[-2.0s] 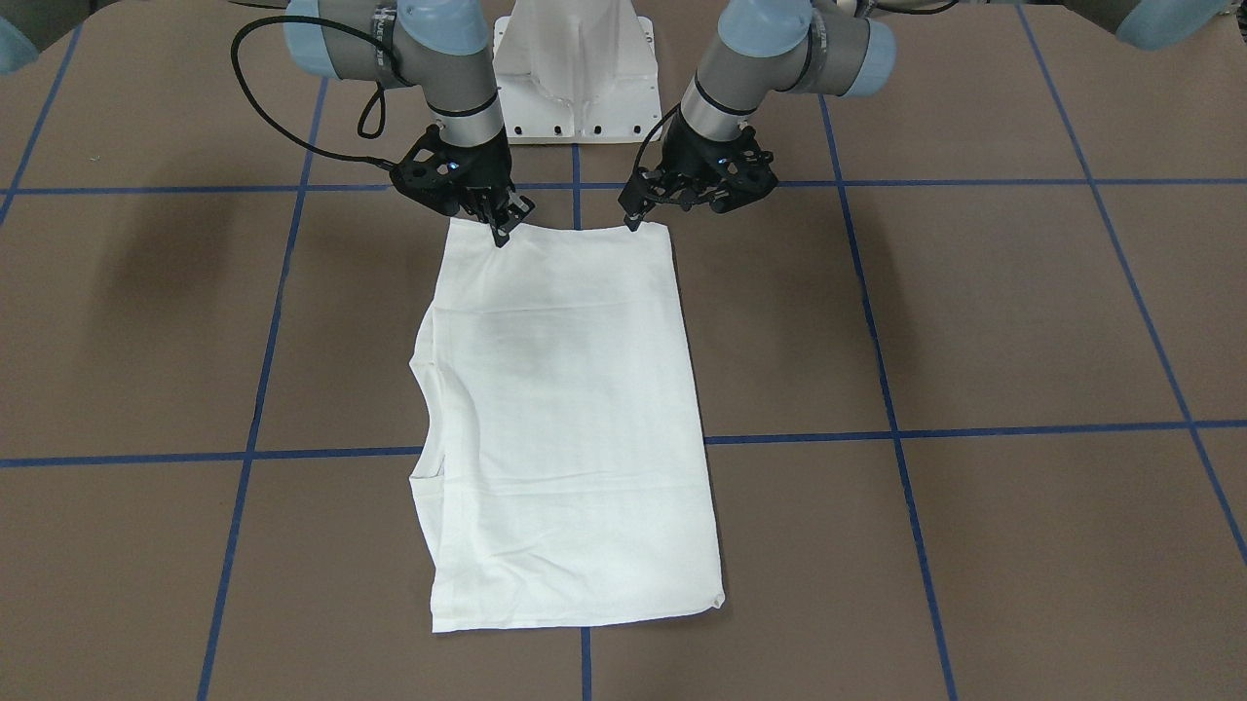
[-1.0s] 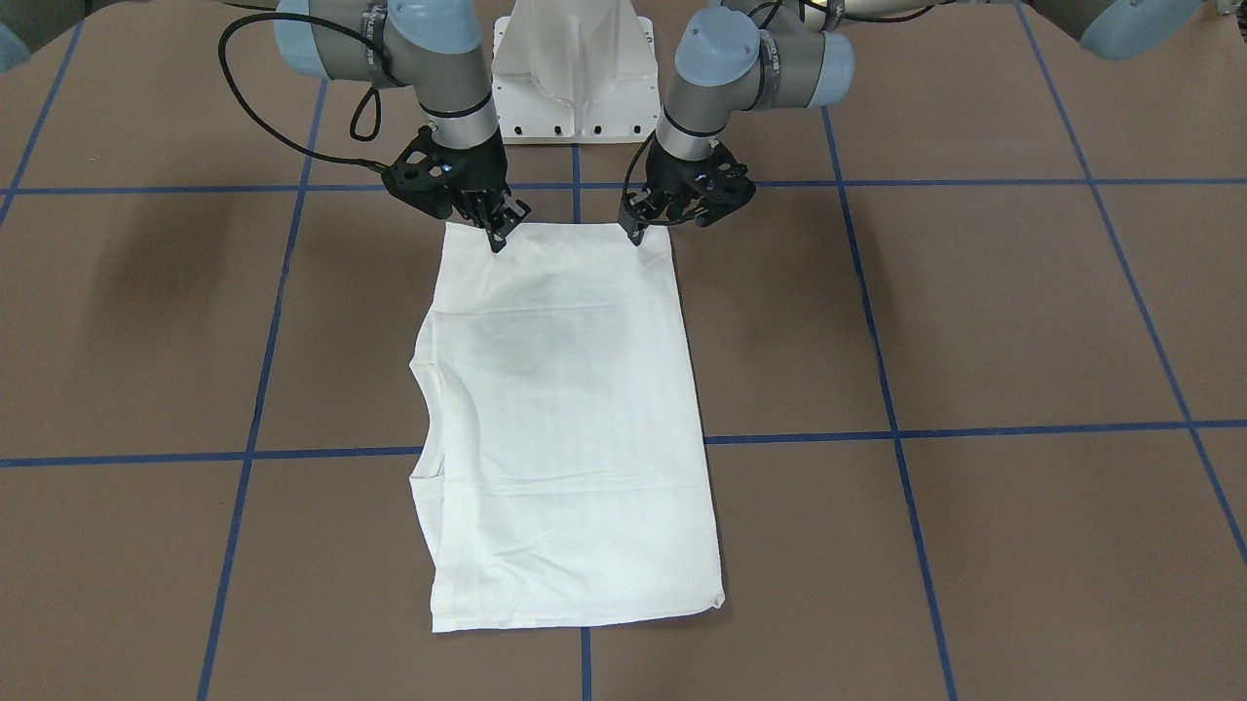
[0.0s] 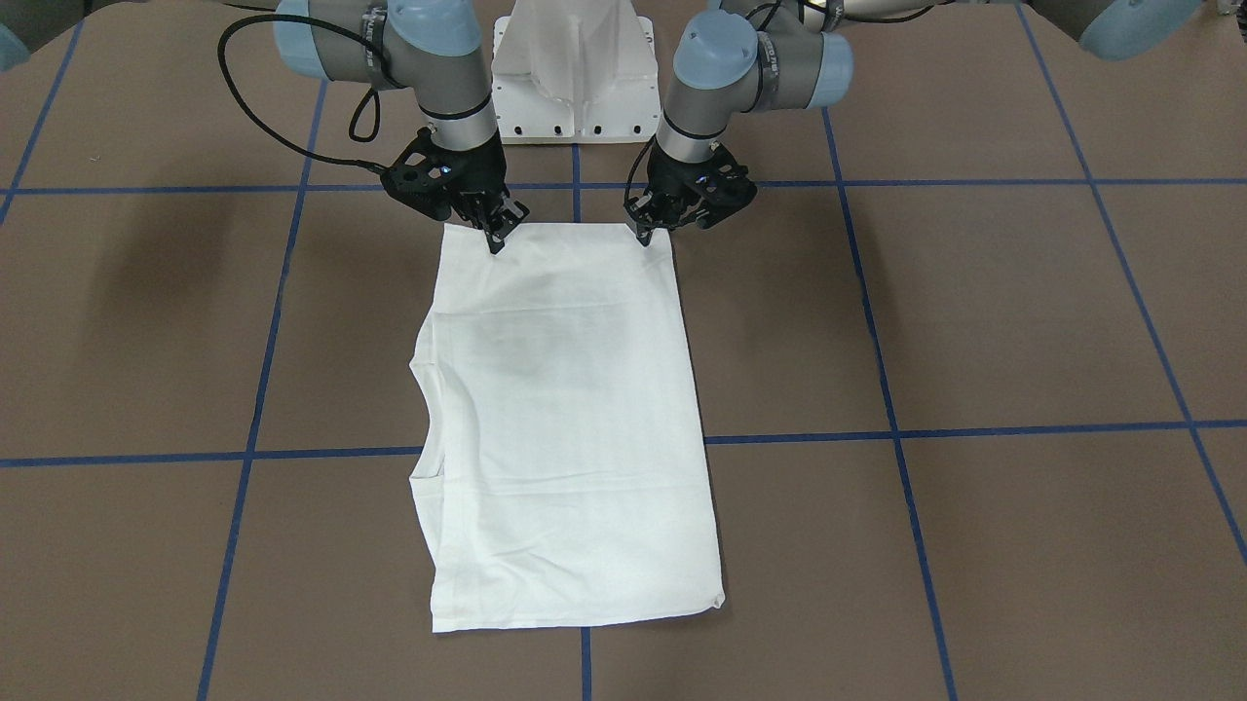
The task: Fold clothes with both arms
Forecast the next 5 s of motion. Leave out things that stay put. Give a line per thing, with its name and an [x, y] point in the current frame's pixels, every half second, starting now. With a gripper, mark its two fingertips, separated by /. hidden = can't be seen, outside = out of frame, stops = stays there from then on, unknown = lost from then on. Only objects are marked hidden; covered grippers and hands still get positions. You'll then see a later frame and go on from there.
white garment: [565, 432] [565, 431] [565, 423] [564, 344] [564, 276] [570, 253] [571, 274] [571, 303] [571, 321] [570, 328] [570, 332]
robot's left gripper: [668, 228]/[640, 243] [657, 236]/[644, 243] [647, 229]/[646, 229] [656, 175]/[655, 175] [669, 93]/[668, 94] [664, 70]/[663, 71] [682, 131]/[681, 131] [694, 206]/[693, 206] [703, 248]/[702, 249] [687, 293]/[686, 293] [687, 335]/[685, 336]
robot's right gripper: [497, 250]/[493, 249] [495, 251]/[491, 249] [494, 249]/[490, 247] [498, 188]/[495, 186] [499, 96]/[496, 94] [497, 97]/[493, 95] [489, 164]/[485, 163] [486, 216]/[482, 215] [500, 263]/[496, 261] [507, 319]/[502, 317] [499, 338]/[494, 336]

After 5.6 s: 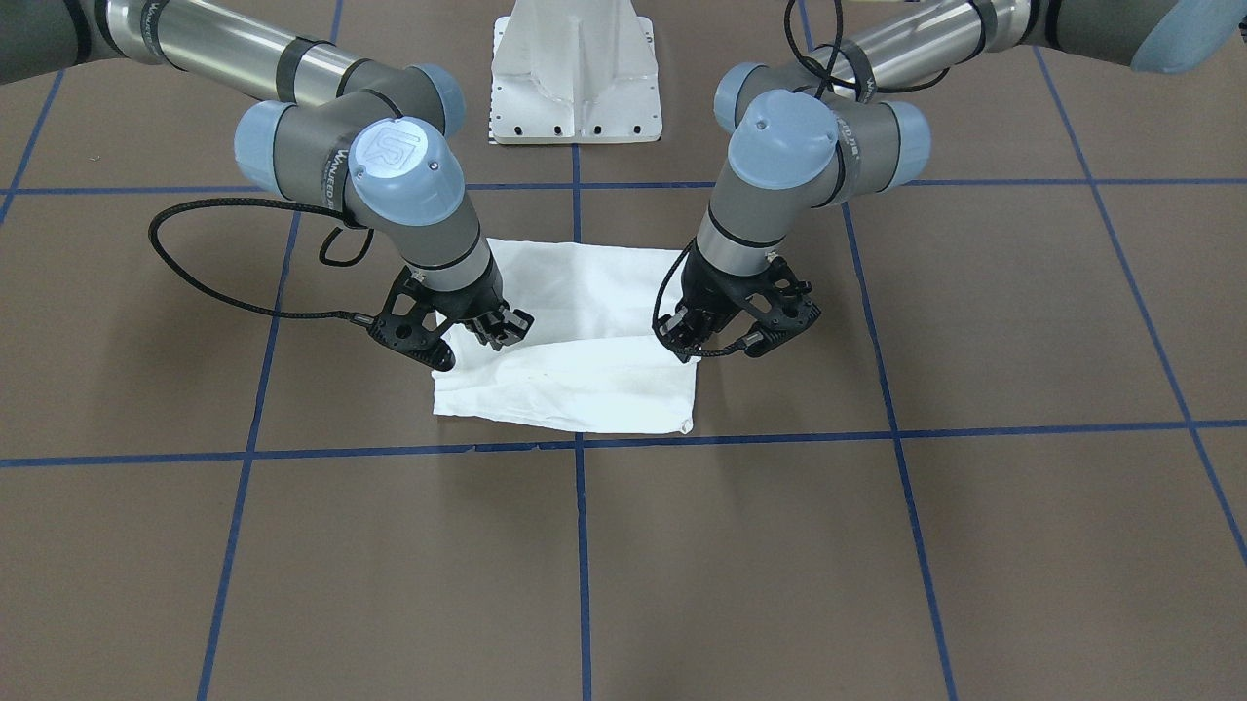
robot's left gripper: [683, 357]/[682, 358] [718, 370]/[693, 385] [809, 375]/[746, 398] [1015, 373]/[938, 376] outside/[1160, 326] outside/[1240, 288] outside outside outside outside outside
robot's right gripper: [498, 344]/[490, 341] [508, 361]/[461, 342] [482, 381]/[414, 362] [268, 448]/[183, 445] [5, 426]/outside outside outside outside outside outside outside

